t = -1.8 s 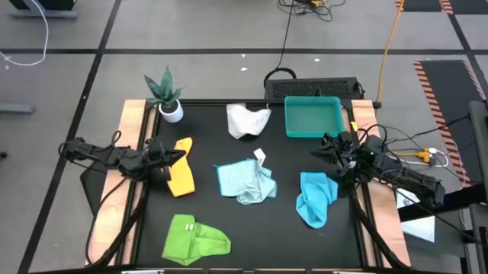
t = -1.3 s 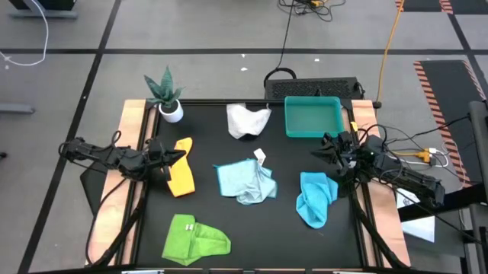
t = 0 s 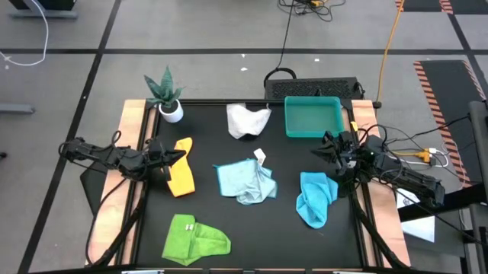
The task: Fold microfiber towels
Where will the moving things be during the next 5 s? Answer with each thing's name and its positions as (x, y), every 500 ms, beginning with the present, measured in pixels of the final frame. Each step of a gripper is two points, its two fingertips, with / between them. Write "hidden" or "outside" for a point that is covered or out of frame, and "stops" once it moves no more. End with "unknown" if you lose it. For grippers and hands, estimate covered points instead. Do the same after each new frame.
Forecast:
light blue microfiber towel: (246, 181) (246, 181) (246, 181) (246, 181) (246, 181) (246, 181) (246, 181) (247, 182) (254, 187) (259, 189) (259, 189)
left gripper: (185, 153)/(185, 151) (186, 153)/(186, 152) (186, 154)/(186, 152) (189, 158)/(189, 156) (193, 163)/(193, 161) (197, 168)/(197, 166) (197, 170)/(197, 168) (197, 170)/(197, 168) (199, 172)/(199, 170) (208, 171)/(208, 168) (218, 176)/(221, 170)
right gripper: (311, 152)/(311, 151) (309, 149)/(309, 148) (307, 147)/(307, 144) (297, 160)/(296, 155) (285, 176)/(283, 169) (274, 193)/(270, 183) (273, 189)/(271, 185) (275, 192)/(273, 189) (284, 197)/(282, 195) (286, 193)/(284, 191) (284, 189)/(283, 187)

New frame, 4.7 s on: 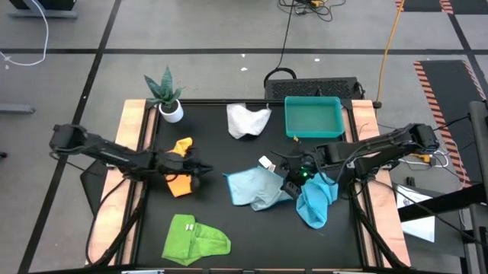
light blue microfiber towel: (258, 189) (259, 189) (259, 189) (255, 182) (249, 157) (245, 162) (242, 174) (238, 180) (242, 119) (239, 166) (237, 187)
left gripper: (213, 170)/(213, 166) (222, 180)/(227, 174) (229, 184)/(235, 179) (224, 170)/(227, 168) (213, 133)/(214, 130) (206, 150)/(207, 148) (201, 183)/(201, 180) (203, 145)/(204, 143) (201, 104)/(201, 101) (198, 173)/(200, 170) (194, 201)/(198, 196)
right gripper: (284, 190)/(282, 187) (285, 189)/(283, 187) (286, 189)/(284, 186) (285, 183)/(283, 181) (281, 149)/(280, 147) (281, 169)/(280, 167) (281, 205)/(280, 202) (284, 177)/(284, 174) (286, 119)/(285, 116) (283, 185)/(282, 183) (283, 215)/(282, 210)

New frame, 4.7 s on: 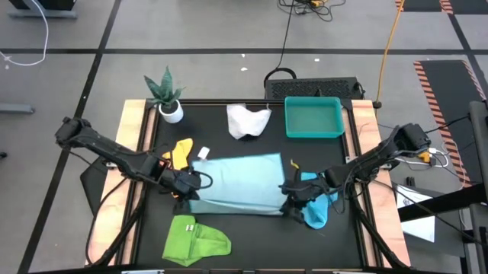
left gripper: (197, 200)/(199, 198) (193, 201)/(198, 195) (189, 202)/(196, 193) (188, 214)/(197, 205) (189, 220)/(198, 212) (190, 218)/(196, 212) (190, 214)/(194, 210) (190, 210)/(193, 207) (189, 206)/(192, 204) (191, 190)/(193, 187) (193, 169)/(194, 167)
right gripper: (282, 212)/(281, 209) (284, 217)/(283, 211) (286, 222)/(286, 213) (286, 233)/(283, 223) (286, 237)/(281, 228) (285, 236)/(282, 229) (284, 232)/(282, 228) (283, 228)/(281, 224) (282, 223)/(280, 220) (274, 183)/(273, 181) (278, 164)/(277, 161)

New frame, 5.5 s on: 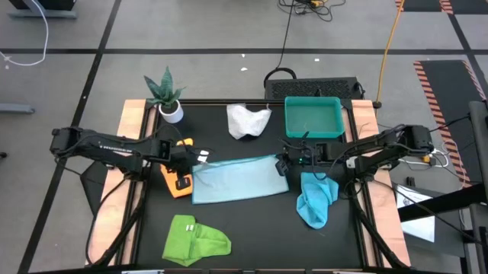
light blue microfiber towel: (239, 180) (240, 178) (240, 177) (240, 177) (241, 177) (244, 177) (244, 177) (245, 178) (255, 190) (264, 190) (265, 190)
left gripper: (193, 167)/(195, 164) (192, 166)/(197, 159) (192, 163)/(200, 153) (204, 169)/(210, 161) (208, 174)/(214, 166) (211, 176)/(218, 168) (211, 176)/(218, 169) (211, 178)/(217, 171) (220, 201)/(226, 192) (221, 222)/(227, 211) (242, 242)/(245, 230)
right gripper: (277, 158)/(275, 155) (277, 158)/(276, 151) (281, 155)/(279, 147) (280, 180)/(278, 172) (275, 186)/(272, 178) (266, 179)/(263, 169) (233, 204)/(230, 194) (228, 218)/(224, 212) (261, 232)/(258, 227) (281, 230)/(278, 226) (290, 236)/(286, 227)

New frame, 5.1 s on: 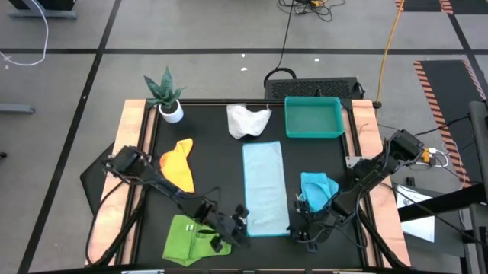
light blue microfiber towel: (265, 190) (265, 189) (265, 189) (265, 189) (265, 189) (264, 191) (262, 207) (257, 215) (255, 211) (255, 207) (256, 207)
left gripper: (247, 246)/(249, 234) (245, 240)/(250, 231) (245, 237)/(251, 230) (246, 236)/(251, 230) (248, 233)/(250, 231) (245, 234)/(248, 231) (240, 240)/(242, 237) (241, 223)/(243, 221) (244, 204)/(247, 201) (245, 191)/(248, 189) (247, 185)/(250, 183)
right gripper: (292, 237)/(287, 228) (291, 238)/(286, 229) (290, 238)/(285, 229) (288, 237)/(284, 229) (286, 234)/(284, 230) (288, 234)/(287, 230) (285, 239)/(284, 237) (277, 226)/(276, 224) (275, 214)/(274, 211) (276, 207)/(274, 204) (280, 202)/(278, 200)

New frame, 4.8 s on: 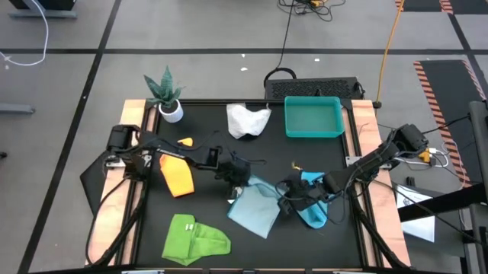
light blue microfiber towel: (255, 207) (257, 206) (257, 205) (257, 205) (259, 204) (260, 202) (261, 200) stops
left gripper: (246, 187)/(249, 185) (248, 183)/(252, 180) (246, 183)/(254, 173) (243, 195)/(251, 188) (243, 194)/(250, 188) (244, 183)/(252, 177) (244, 179)/(251, 173) (242, 182)/(250, 176) (240, 186)/(249, 180) (239, 204)/(246, 197) (239, 218)/(243, 211)
right gripper: (279, 203)/(278, 201) (282, 201)/(280, 198) (284, 199)/(280, 191) (282, 207)/(278, 200) (284, 205)/(280, 196) (284, 202)/(280, 193) (284, 194)/(280, 185) (282, 208)/(278, 200) (279, 228)/(274, 221) stops

